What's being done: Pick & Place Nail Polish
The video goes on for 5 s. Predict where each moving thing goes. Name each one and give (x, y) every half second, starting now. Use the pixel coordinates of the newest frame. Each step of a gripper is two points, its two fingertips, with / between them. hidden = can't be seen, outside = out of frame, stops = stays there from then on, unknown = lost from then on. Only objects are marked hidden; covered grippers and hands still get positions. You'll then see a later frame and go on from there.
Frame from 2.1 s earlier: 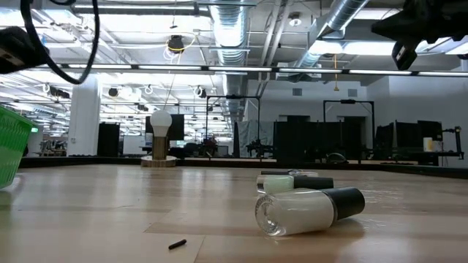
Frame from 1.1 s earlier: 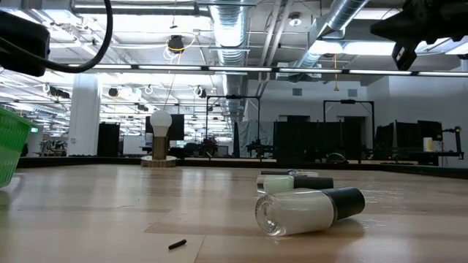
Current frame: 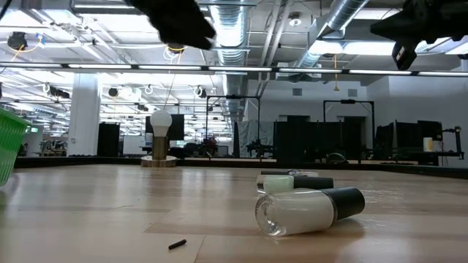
clear nail polish bottle: (290, 175) (290, 175) (290, 175) (290, 175) (290, 175) (290, 175) (290, 175) (290, 175) (293, 160) (200, 80) (144, 32)
robot's left gripper: (211, 45)/(214, 34) (275, 75)/(286, 67) (276, 97)/(288, 89) (276, 141)/(280, 136) (276, 155)/(279, 153) (274, 169)/(276, 169) (273, 182)/(275, 185) (273, 184)/(274, 185) (274, 164)/(275, 164) (210, 95)/(209, 93) outside

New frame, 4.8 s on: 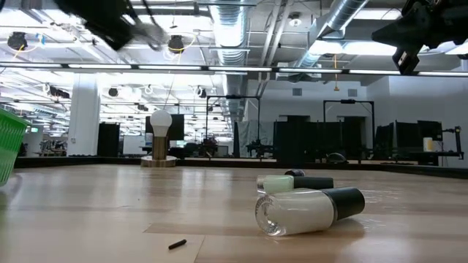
robot's left gripper: (126, 37)/(121, 31) outside outside outside outside outside outside outside (141, 20)/outside (228, 64)/(225, 53) (272, 107)/(264, 98)

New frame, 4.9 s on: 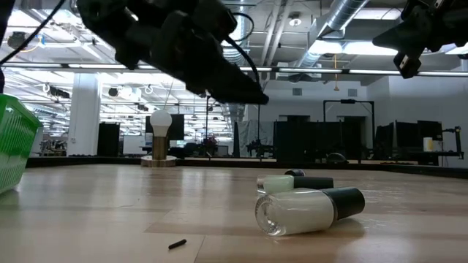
pale green nail polish bottle: (294, 185) (294, 185) (294, 185) (294, 185) (294, 184) (251, 153) (139, 48) hidden hidden hidden hidden
robot's left gripper: (266, 98)/(258, 89) (300, 123)/(292, 115) (298, 158)/(293, 155) (290, 189)/(283, 193) (282, 195)/(279, 197) (250, 160)/(245, 160) (142, 57)/(136, 45) outside outside outside outside

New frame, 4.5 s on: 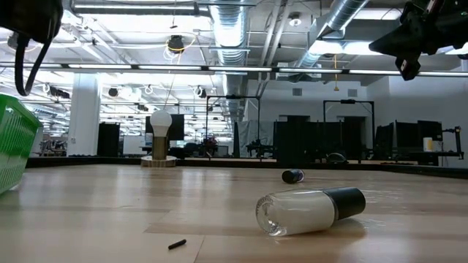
robot's left gripper: outside outside outside outside outside (146, 70)/(155, 51) (239, 102)/(250, 94) (308, 124)/(323, 119) (290, 130)/(307, 127) (284, 179)/(302, 179) (275, 198)/(284, 199)

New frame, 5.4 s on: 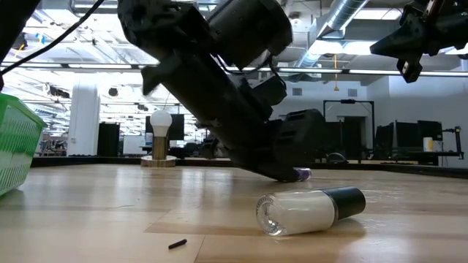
purple nail polish bottle: (295, 175) (276, 96) hidden hidden hidden hidden hidden hidden hidden hidden hidden
robot's left gripper: (279, 189)/(284, 190) (261, 99)/(264, 98) outside outside outside outside outside outside (190, 23)/(191, 2) (290, 41)/(304, 21) (352, 94)/(385, 77)

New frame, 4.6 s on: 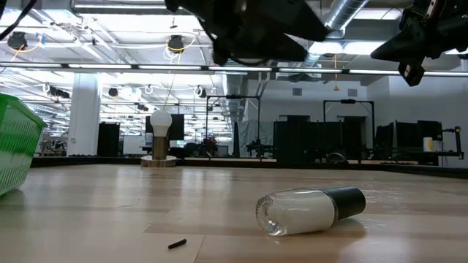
white nail polish bottle: (309, 210) (309, 210) (309, 210) (301, 206) (295, 201) (288, 196) (271, 191) (258, 188) (258, 188) (261, 188) (269, 187)
robot's left gripper: (305, 52)/(322, 32) (351, 111)/(387, 94) (339, 136)/(374, 124) (319, 200)/(351, 206) (289, 219)/(305, 229) (291, 223)/(303, 230) (275, 149)/(282, 148) (261, 83)/(262, 81) (279, 135)/(265, 141) (269, 172)/(242, 180) (277, 171)/(257, 179)

